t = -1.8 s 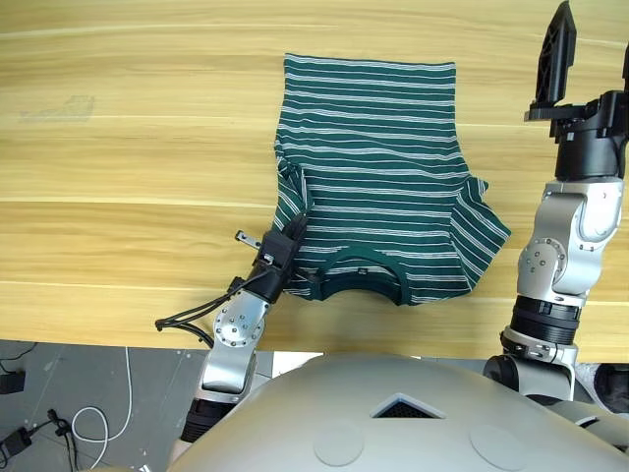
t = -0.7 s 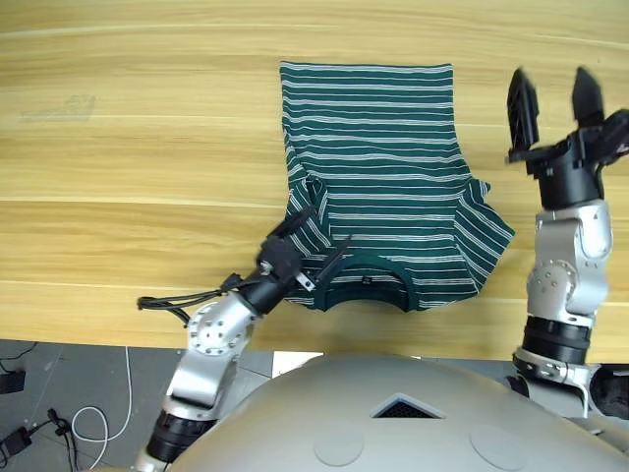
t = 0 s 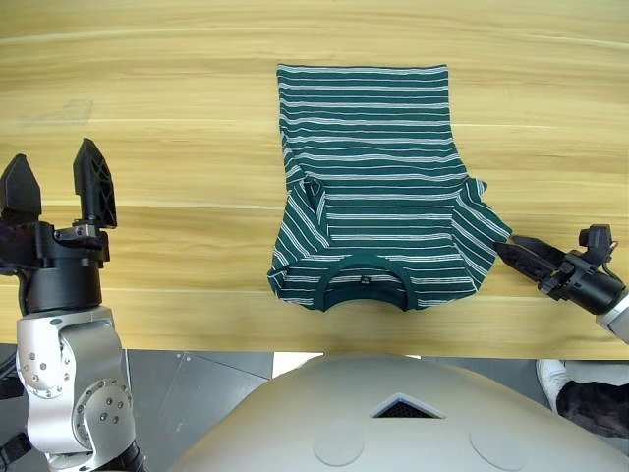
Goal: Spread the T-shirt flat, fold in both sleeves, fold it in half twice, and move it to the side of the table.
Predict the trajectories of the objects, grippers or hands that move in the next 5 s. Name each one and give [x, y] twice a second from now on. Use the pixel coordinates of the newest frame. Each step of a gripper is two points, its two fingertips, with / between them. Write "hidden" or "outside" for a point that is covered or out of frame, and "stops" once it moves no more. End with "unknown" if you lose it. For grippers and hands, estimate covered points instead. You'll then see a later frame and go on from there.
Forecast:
left gripper: [21, 154]/[86, 138] [45, 154]/[110, 140] [74, 159]/[137, 148] [113, 171]/[171, 164] [134, 176]/[190, 171] [151, 179]/[206, 177] [165, 181]/[219, 181] [176, 184]/[229, 185] [208, 211]/[234, 191] [239, 247]/[247, 217] [270, 277]/[284, 256]
right gripper: [494, 245]/[511, 237] [496, 244]/[514, 232] [500, 241]/[508, 234] [500, 230]/[505, 227] [480, 227]/[484, 223] [454, 225]/[458, 221] [431, 235]/[434, 230] [412, 261]/[417, 251] [452, 214]/[446, 232] [478, 198]/[469, 234] [450, 249]/[454, 279]

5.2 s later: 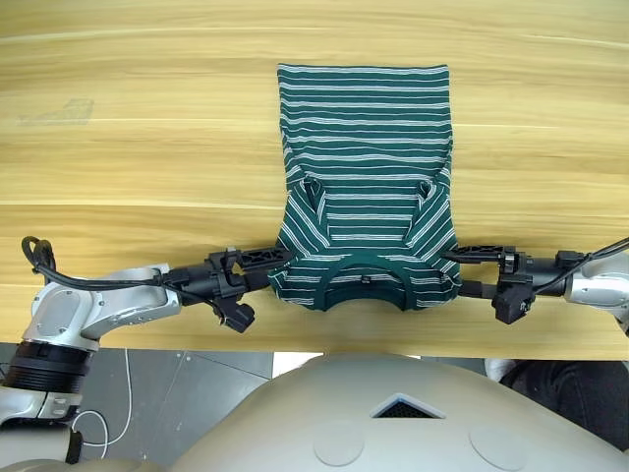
green striped T-shirt: [367, 187] [367, 188] [366, 188] [353, 184] [341, 201] [346, 238] [343, 210] [339, 182] [338, 163] [341, 159] [342, 159]
left gripper: [285, 276]/[296, 256] [285, 273]/[291, 260] [280, 271]/[284, 265] [258, 260]/[260, 255] [237, 272]/[239, 263] [226, 307]/[231, 291] [237, 233]/[240, 226] [248, 160]/[250, 161] [252, 112]/[259, 121] [246, 101]/[267, 119] [196, 69]/[245, 91]
right gripper: [440, 255]/[444, 286] [435, 278]/[441, 286] [435, 277]/[441, 285] [441, 262]/[444, 270] [465, 251]/[464, 264] [498, 254]/[495, 269] [467, 205]/[468, 212] [436, 155]/[440, 154] [423, 120]/[430, 113] [436, 106]/[445, 99] [437, 89]/[448, 83]

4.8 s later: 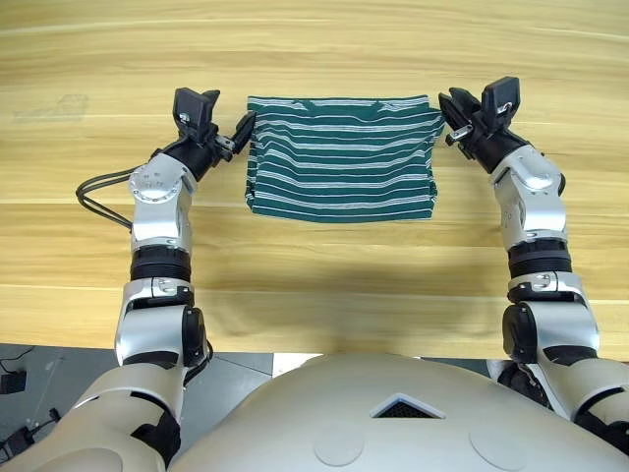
green striped T-shirt: [342, 159] [342, 159] [349, 157] [335, 187] [328, 204] [328, 204] [364, 179] [390, 168] [384, 171] stops
left gripper: [219, 90]/[254, 111] [161, 37]/[231, 62] [128, 0]/[222, 0] [144, 0]/[241, 0] [156, 0]/[254, 1] [165, 0]/[259, 2] [175, 0]/[272, 0] [182, 0]/[282, 3] [278, 171]/[285, 119] [284, 231]/[294, 189] [307, 238]/[322, 201]
right gripper: [439, 93]/[450, 88] [433, 83]/[444, 77] [410, 124]/[415, 114] [400, 200]/[401, 189] [369, 203]/[370, 192] [314, 123]/[320, 111] [371, 124]/[375, 114] [416, 120]/[421, 111] [458, 158]/[469, 139] [469, 197]/[471, 220] [443, 209]/[443, 244]

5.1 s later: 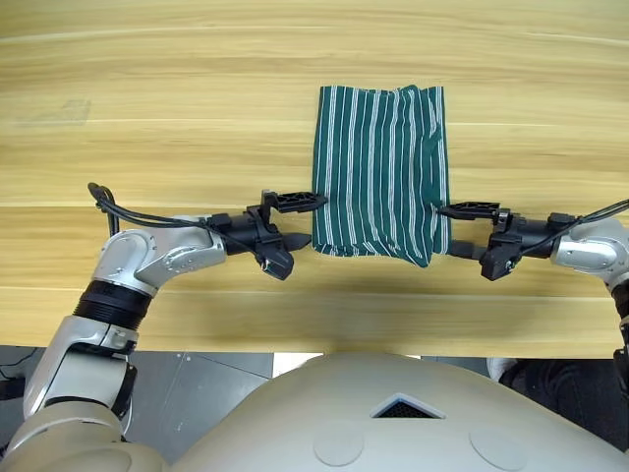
green striped T-shirt: [381, 173] [380, 173] [380, 173] [379, 173] [347, 181] [350, 206] [343, 251] [347, 232] [335, 221] [330, 214] [332, 214]
left gripper: [313, 238]/[328, 201] [318, 234]/[329, 206] [318, 232]/[326, 214] [318, 230]/[322, 222] [286, 254]/[286, 248] [275, 284]/[275, 278] [270, 329]/[271, 321] [273, 245]/[273, 237] [257, 207]/[257, 209] [253, 191]/[258, 199] [240, 181]/[261, 206]
right gripper: [436, 210]/[436, 245] [424, 216]/[427, 246] [421, 224]/[425, 244] [419, 232]/[424, 242] [414, 238]/[418, 247] [420, 233]/[416, 243] [427, 258]/[422, 271] [403, 197]/[409, 193] [387, 181]/[394, 174] [382, 178]/[391, 173] [387, 167]/[403, 148]

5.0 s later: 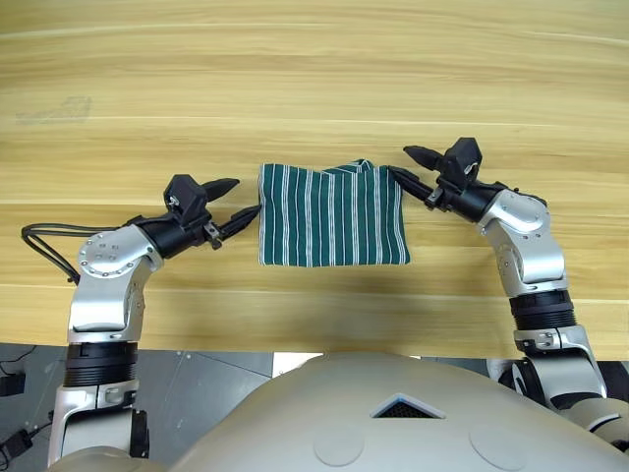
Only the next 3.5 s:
green striped T-shirt: [332, 214] [332, 214] [368, 192] [504, 166] [576, 169] [582, 168] stops
left gripper: [240, 181]/[261, 206] [47, 38]/[122, 47] [90, 37]/[168, 51] [114, 67]/[189, 82] [132, 85]/[202, 96] [145, 71]/[215, 83] [196, 62]/[261, 75] [176, 66]/[242, 74]
right gripper: [387, 167]/[403, 148] [322, 160]/[336, 131] [354, 176]/[354, 153] [516, 152]/[534, 140] [591, 162]/[612, 153] [602, 33]/[627, 39] [469, 46]/[505, 42] [467, 62]/[501, 57]

